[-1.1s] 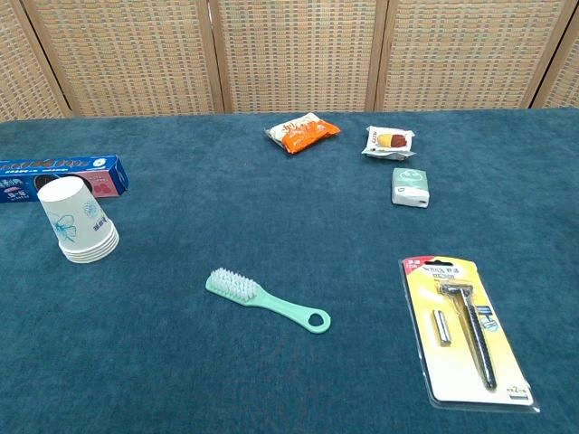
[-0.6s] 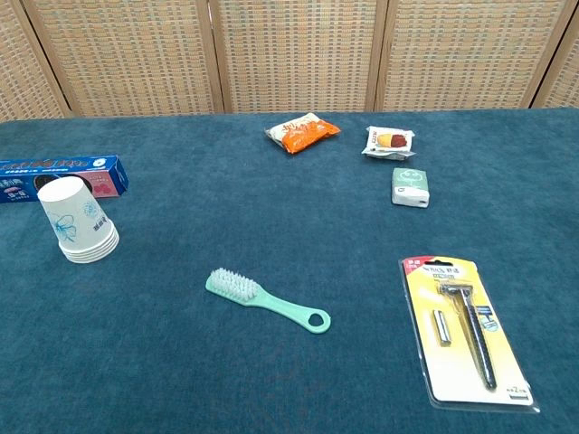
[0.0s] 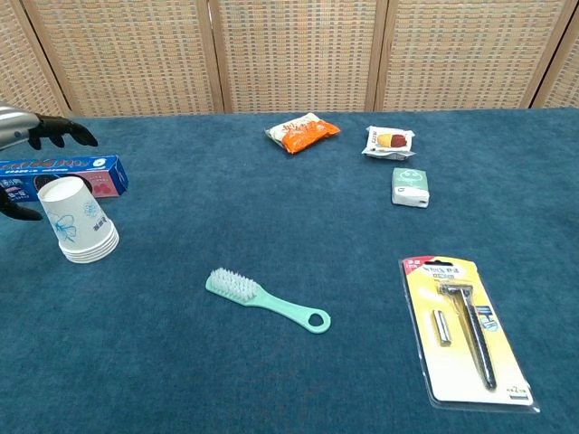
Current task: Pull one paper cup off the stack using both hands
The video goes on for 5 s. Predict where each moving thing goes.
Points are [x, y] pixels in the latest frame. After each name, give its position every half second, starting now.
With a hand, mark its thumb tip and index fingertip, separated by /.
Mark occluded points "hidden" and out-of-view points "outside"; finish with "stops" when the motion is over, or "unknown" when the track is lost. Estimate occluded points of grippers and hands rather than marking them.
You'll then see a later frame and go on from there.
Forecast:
white paper cup with blue flower: [77, 216] [77, 216] [70, 217] [69, 173] [155, 124] [295, 108] [387, 100] [402, 112] [399, 118] [403, 122] [404, 125]
stack of floral paper cups: [80, 222] [80, 222] [74, 223] [76, 180] [168, 126] [309, 107] [403, 101] [417, 113] [414, 118] [417, 123] [420, 126]
left robot hand: [42, 217]/[97, 145] [50, 224]/[95, 170] [63, 229]/[88, 193] [62, 181]/[69, 142] [144, 115]/[144, 95] [285, 92]/[277, 86] [380, 81]/[367, 77] [396, 94]/[381, 90] [394, 99]/[379, 94] [397, 104]/[382, 99] [400, 106]/[384, 102]
right robot hand: outside outside outside outside outside outside [525, 88]/[479, 11] [478, 106]/[436, 46] [455, 118]/[425, 77] [458, 122]/[437, 84] [460, 124]/[433, 89]

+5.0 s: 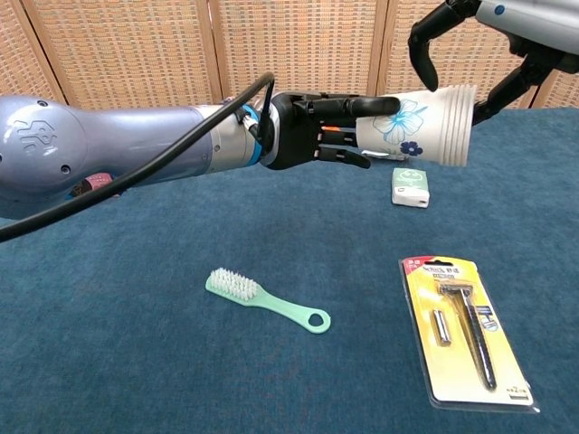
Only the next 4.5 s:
white paper cup with blue flower: [404, 125] [404, 119] [402, 115] [399, 116] [301, 105] [206, 109] [147, 152] [125, 187] [133, 206] [118, 211]
stack of floral paper cups: [420, 126] [421, 118] [422, 113] [424, 113] [485, 101] [520, 140] [535, 184] [534, 210] [527, 242] [527, 245]
left robot hand: [400, 106]/[384, 102] [400, 100]/[384, 98] [396, 99]/[381, 97] [394, 100]/[378, 98] [293, 89]/[280, 85] [199, 98]/[196, 82] [140, 148]/[146, 121] [118, 181]/[134, 142] [125, 190]/[158, 120] [94, 157]/[124, 77]
right robot hand: [460, 124]/[433, 89] [459, 113]/[429, 88] [465, 102]/[438, 83] [471, 102]/[444, 83] [537, 89]/[509, 68] [566, 126]/[540, 114] [572, 169]/[546, 163] [556, 183]/[500, 176] [520, 178]/[399, 167] [567, 148]/[455, 76]

